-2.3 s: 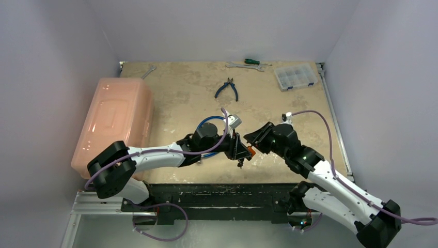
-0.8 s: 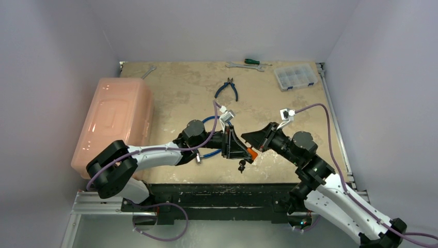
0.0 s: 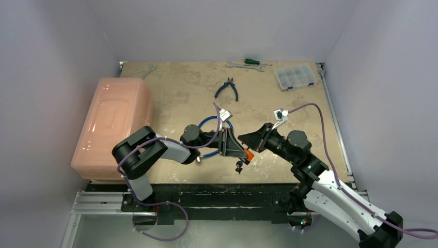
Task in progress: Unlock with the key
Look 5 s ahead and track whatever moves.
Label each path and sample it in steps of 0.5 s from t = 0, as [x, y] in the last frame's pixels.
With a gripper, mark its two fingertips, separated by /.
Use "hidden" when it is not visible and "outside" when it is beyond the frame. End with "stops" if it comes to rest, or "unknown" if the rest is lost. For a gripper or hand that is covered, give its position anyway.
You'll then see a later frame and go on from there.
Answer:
orange padlock: [248, 154] [248, 153] [251, 151] [255, 149] [260, 147] [259, 138] [257, 134] [256, 133] [256, 133] hidden hidden
black-headed keys: [239, 166] [238, 165] [243, 161] [247, 159] [250, 165] [248, 152] [247, 148] stops
robot's left gripper: [248, 154]/[248, 155] [248, 153]/[247, 153] [242, 154]/[241, 155] [227, 144]/[236, 150] [197, 136]/[212, 145] [195, 139]/[209, 148] stops
robot's right gripper: [238, 137]/[240, 136] [237, 139]/[237, 138] [242, 140]/[242, 139] [251, 138]/[251, 139] [259, 140]/[260, 141] [257, 129]/[258, 129] [250, 117]/[262, 124] [255, 116]/[270, 122] [251, 128]/[264, 133] [247, 136]/[259, 142] [245, 136]/[257, 142]

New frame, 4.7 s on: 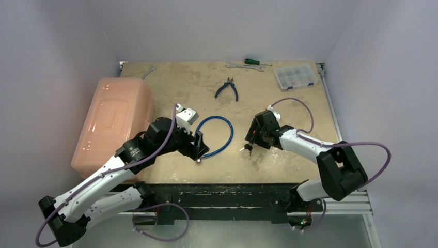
black-headed keys: [247, 148] [248, 145] [253, 138] [255, 132] [256, 130] hidden [256, 130] [256, 130] [256, 130] hidden hidden
small silver keys: hidden hidden hidden hidden hidden [179, 148] hidden hidden hidden hidden [189, 141]
robot's left gripper: [195, 139]/[208, 148] [194, 139]/[208, 148] [194, 138]/[208, 148] [194, 138]/[207, 147] [190, 136]/[204, 145] [166, 127]/[185, 133] [155, 127]/[175, 130] stops
robot's right gripper: [246, 138]/[259, 143] [245, 134]/[256, 138] [251, 125]/[261, 129] [250, 113]/[266, 118] [234, 107]/[252, 105] [195, 128]/[209, 117] [174, 149]/[185, 137] [175, 149]/[182, 141] [176, 146]/[177, 146] [180, 148]/[180, 148] [190, 139]/[190, 138]

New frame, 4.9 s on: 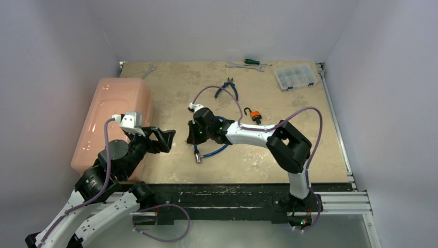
small silver keys: [188, 142] [204, 136] [226, 134] [239, 133] [240, 131] [239, 130] [238, 129] [237, 130] [236, 131] [234, 133] [231, 136]
robot's left gripper: [154, 127]/[175, 130] [169, 128]/[189, 131] [195, 130]/[209, 133] [218, 129]/[225, 131] [230, 133]/[235, 135] [233, 132]/[237, 134] [236, 131]/[239, 132] [237, 132]/[239, 133] [237, 132]/[238, 132] [235, 133]/[235, 133] [231, 134]/[232, 135]
robot's right gripper: [188, 141]/[189, 141] [201, 131]/[201, 132] [232, 134]/[232, 134] [242, 131]/[242, 131] [242, 129]/[242, 129] [242, 128]/[242, 128] [240, 127]/[240, 127] [238, 127]/[238, 127] [237, 127]/[237, 127] [234, 124]/[236, 128] [238, 125]/[243, 130]

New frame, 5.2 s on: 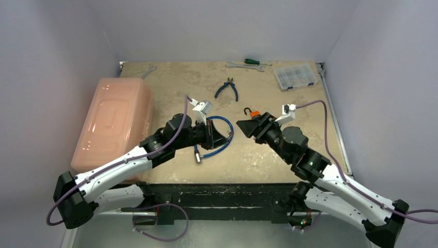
small silver keys: [229, 137] [222, 149] [222, 153] [222, 153] [219, 158] [218, 160] [217, 161] stops
robot's left gripper: [228, 140]/[228, 140] [220, 154]/[220, 154] [220, 156]/[221, 157] [220, 156]/[221, 157] [215, 161]/[216, 161] [211, 164]/[212, 164] stops
robot's right gripper: [238, 122]/[246, 125] [223, 139]/[234, 135] [221, 148]/[231, 143] [221, 148]/[231, 143] [222, 144]/[236, 135] [219, 164]/[224, 146] [217, 165]/[220, 149] [215, 162]/[217, 152] [216, 167]/[217, 155] [216, 165]/[217, 157] [216, 163]/[216, 163]

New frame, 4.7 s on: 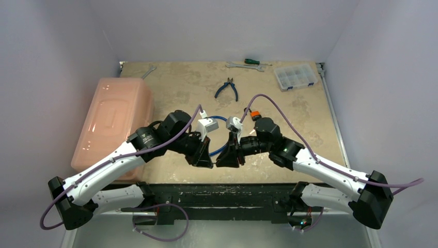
small silver keys: [216, 163] [216, 164] [218, 168] [219, 165] [221, 161] [225, 162] [227, 163] [231, 159] [236, 157] [241, 156] [243, 156]
robot's left gripper: [212, 165]/[213, 166] [212, 165]/[212, 166] [202, 155]/[214, 168] [187, 143]/[207, 150] [184, 146]/[203, 148] [189, 150]/[202, 150] [193, 152]/[199, 152] [194, 152]/[199, 151] [206, 150]/[211, 147] [203, 152]/[218, 142] [194, 140]/[212, 138]
robot's right gripper: [216, 164]/[216, 160] [216, 164]/[216, 164] [219, 166]/[219, 166] [220, 163]/[220, 162] [222, 159]/[223, 159] [227, 160]/[227, 160] [229, 162]/[229, 161] [233, 157]/[233, 157] [240, 156]/[240, 156] [243, 157]/[243, 157] [245, 156]/[245, 156]

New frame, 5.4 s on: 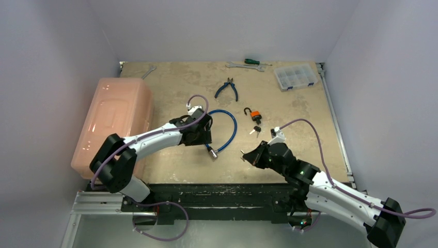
small silver keys: [243, 156] [243, 156] [244, 156] [240, 157] [235, 160] [232, 163] stops
robot's left gripper: [195, 143]/[209, 141] [204, 144]/[209, 143] [208, 143]/[209, 143] [211, 150]/[213, 149] [213, 149]/[214, 147] [213, 148]/[214, 147] stops
robot's right gripper: [245, 156]/[245, 156] [245, 156]/[246, 156] [246, 156]/[246, 156] [242, 159]/[242, 159] [236, 160]/[236, 161] [233, 164]/[233, 165] stops

